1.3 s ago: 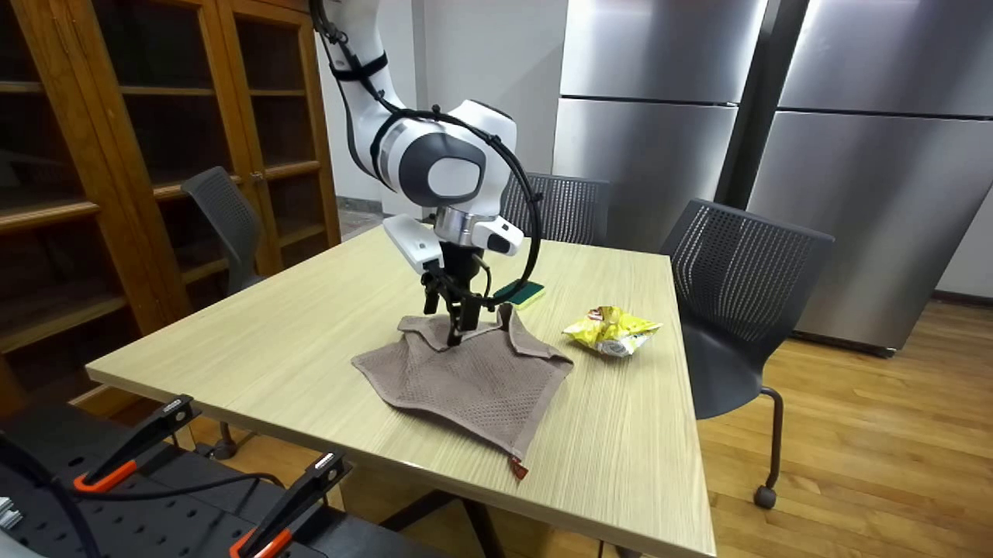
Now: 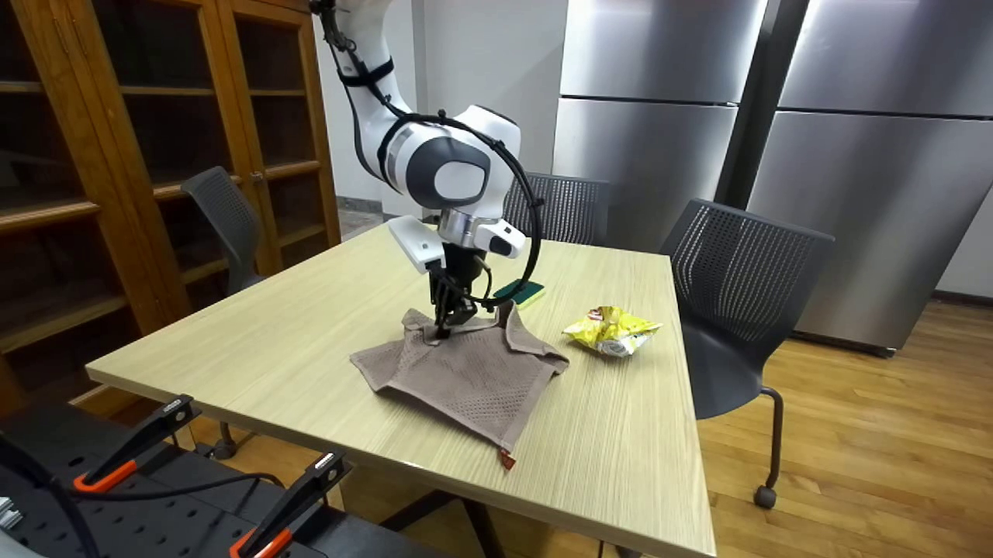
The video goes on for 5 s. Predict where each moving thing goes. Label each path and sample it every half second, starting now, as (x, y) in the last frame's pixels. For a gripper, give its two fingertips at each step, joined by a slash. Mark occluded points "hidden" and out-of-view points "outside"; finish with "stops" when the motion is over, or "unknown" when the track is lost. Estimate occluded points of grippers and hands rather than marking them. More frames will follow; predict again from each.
gripper: (442, 340)/(439, 335) (448, 343)/(435, 327) (456, 343)/(433, 315) (458, 340)/(434, 312) (457, 338)/(434, 310) (450, 334)/(435, 316) (443, 325)/(442, 323) (442, 321)/(440, 319) (442, 308)/(441, 307) (445, 295)/(445, 294) (444, 291)/(443, 290)

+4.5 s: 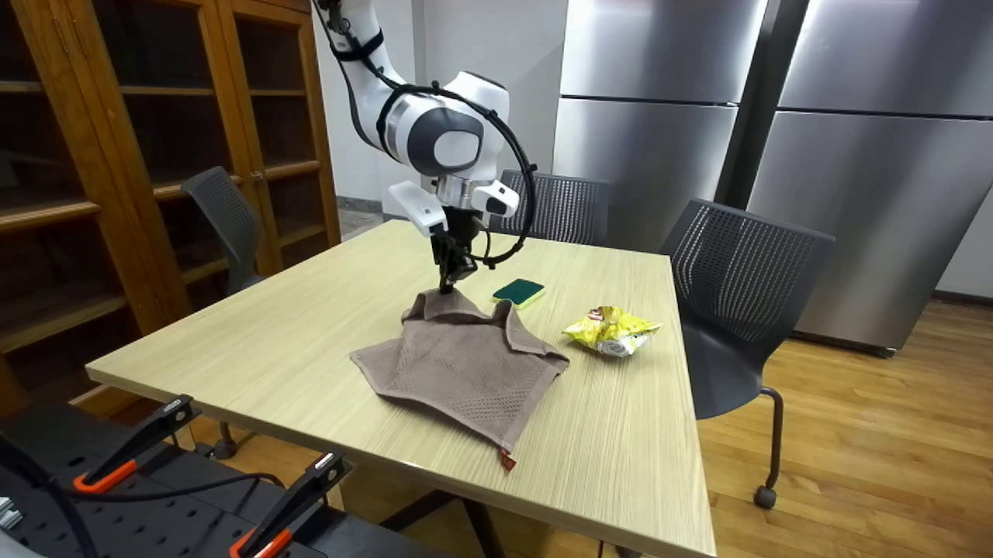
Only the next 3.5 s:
gripper: (446, 294)/(445, 294) (444, 291)/(443, 290) (443, 294)/(442, 294) (446, 299)/(445, 298) (458, 302)/(448, 287) (481, 294)/(460, 272) (498, 296)/(470, 275) (503, 307)/(469, 285)

